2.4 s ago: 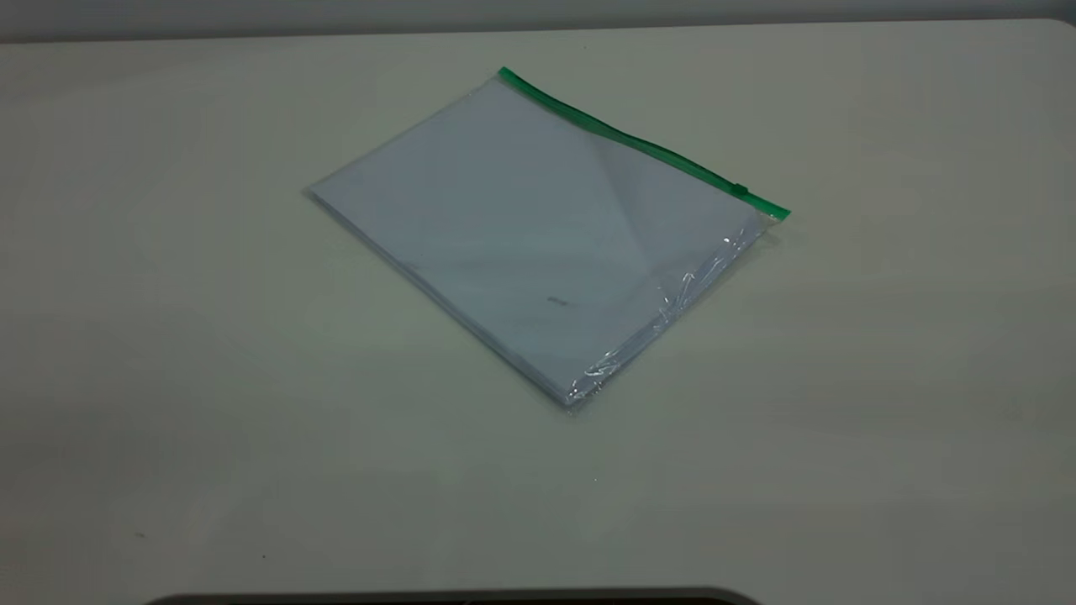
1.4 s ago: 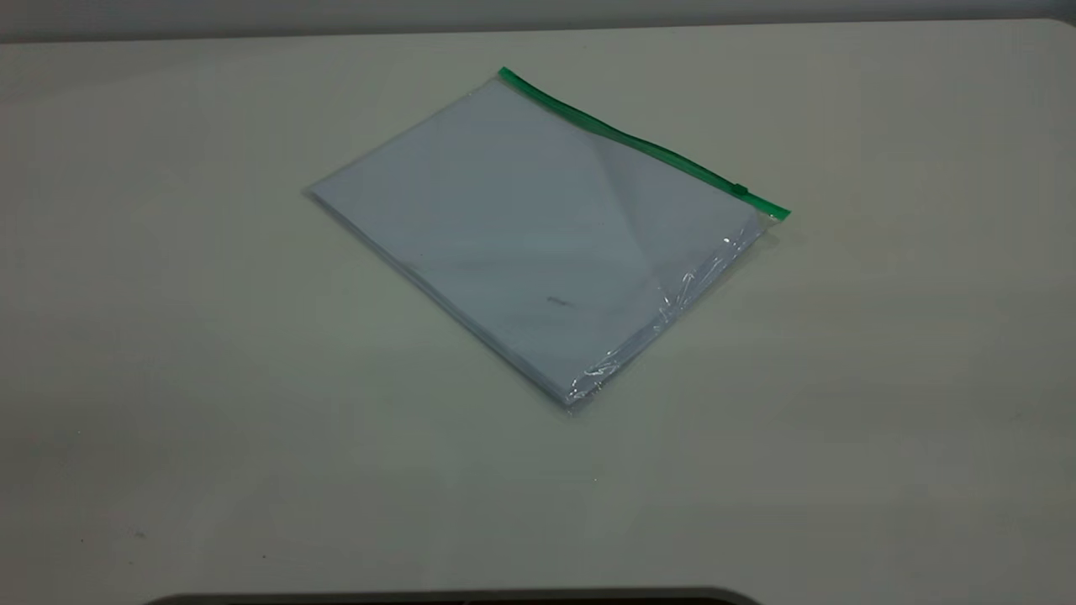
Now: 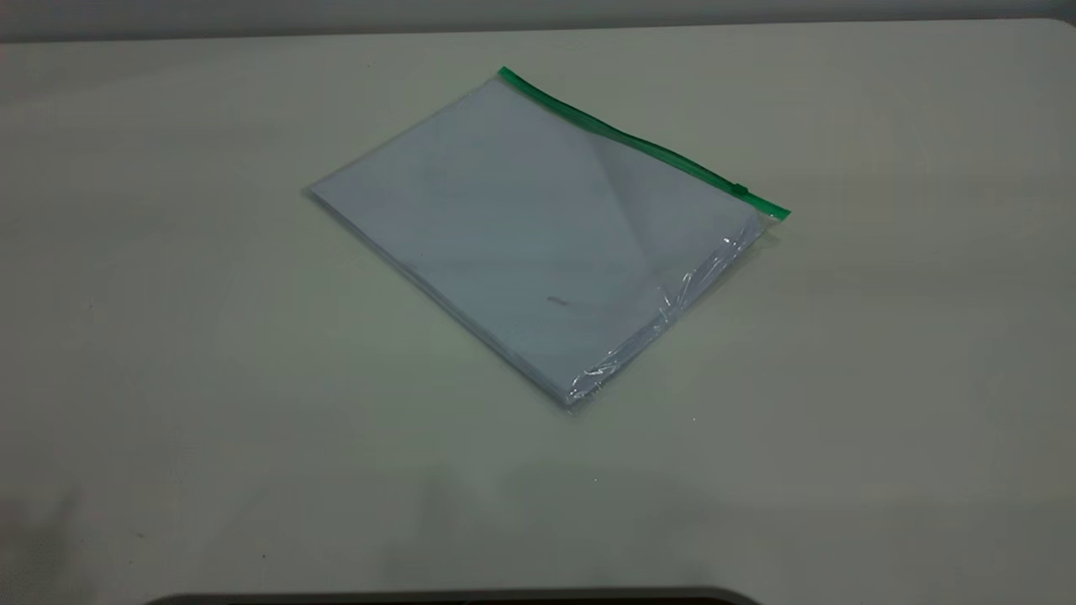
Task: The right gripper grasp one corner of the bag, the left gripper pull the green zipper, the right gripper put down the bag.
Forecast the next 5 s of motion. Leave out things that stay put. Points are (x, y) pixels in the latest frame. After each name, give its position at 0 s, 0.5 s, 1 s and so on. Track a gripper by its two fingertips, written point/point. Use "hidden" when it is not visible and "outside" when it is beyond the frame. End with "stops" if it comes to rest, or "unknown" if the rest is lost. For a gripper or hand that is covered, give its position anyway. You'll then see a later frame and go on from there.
clear plastic bag with green zipper: (543, 227) (543, 227) (543, 227) (543, 227) (543, 227) (543, 225) (542, 224) (538, 222) (524, 216) (521, 300) (471, 274)
robot's left gripper: outside outside outside outside outside outside outside outside outside outside (311, 7)/(349, 43)
robot's right gripper: outside outside (963, 89)/(1027, 104) (805, 129)/(847, 155) (753, 204)/(787, 228) (741, 218)/(773, 238) (737, 223)/(769, 242) (682, 224)/(713, 237) (673, 193)/(675, 194) (671, 214)/(672, 215) (596, 171)/(598, 170)

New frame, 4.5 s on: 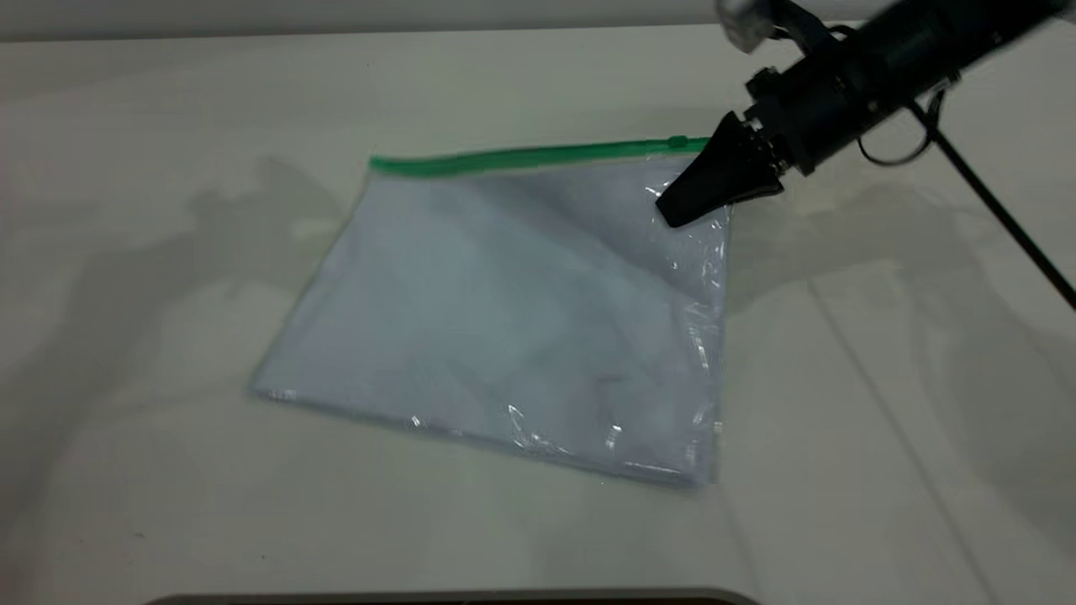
clear plastic bag with green zipper: (521, 304) (469, 272) (417, 240) (396, 225) (388, 223) (361, 249) (354, 257) (353, 259) (353, 259) (356, 256) (373, 249)
robot's left gripper: outside (312, 8)/(351, 43) outside/(397, 8) outside outside/(429, 21) (406, 4)/(430, 39) (417, 22)/(434, 54) (411, 39)/(424, 65) (403, 51)/(413, 74) (406, 58)/(408, 63) (413, 48)/(414, 50)
robot's right gripper: (671, 214)/(672, 214) (591, 168)/(593, 168) (507, 96)/(510, 95) (462, 56)/(463, 55) (454, 64)/(455, 63) (430, 88)/(431, 87) (418, 96)/(419, 95) (419, 97)/(419, 96) (419, 98)/(420, 96) (420, 98)/(420, 97) (451, 75)/(451, 74)

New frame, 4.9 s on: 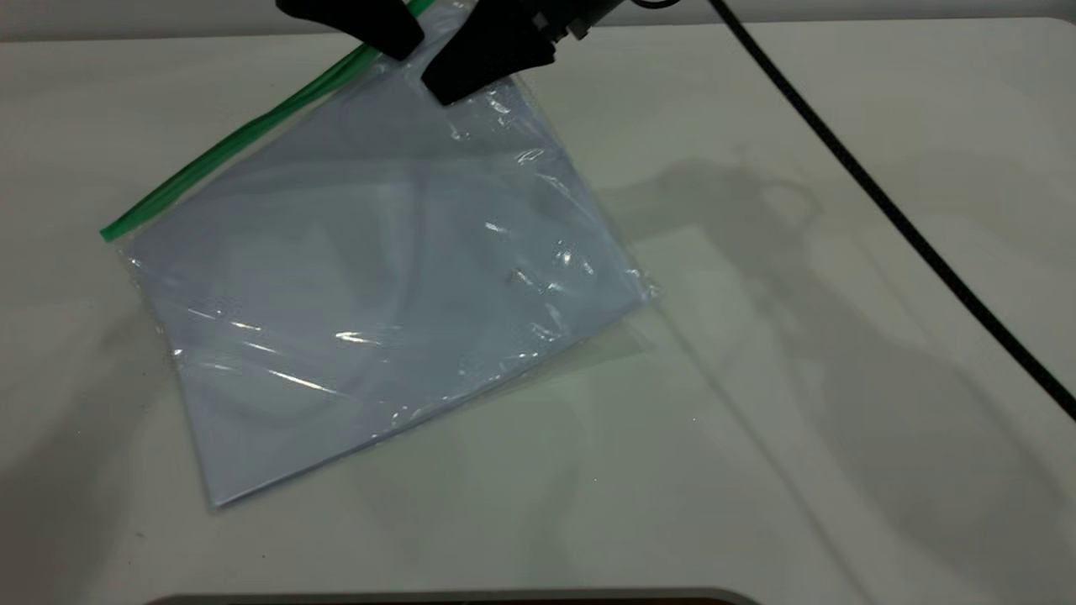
clear plastic bag with green zipper: (361, 252) (412, 240) (443, 224) (474, 202) (513, 180) (546, 184) (581, 228) (594, 254) stops
robot's left gripper: (411, 51)/(412, 54) (411, 42)/(413, 45) (355, 91)/(356, 93) (314, 145)/(315, 147) (294, 173)/(295, 175) (288, 181)/(288, 183) (275, 186)/(276, 193) (258, 157)/(284, 176) outside outside outside
robot's right gripper: (439, 84)/(439, 83) (474, 42)/(474, 42) (515, 5)/(515, 5) outside outside outside outside (684, 4)/(706, 8) outside outside outside

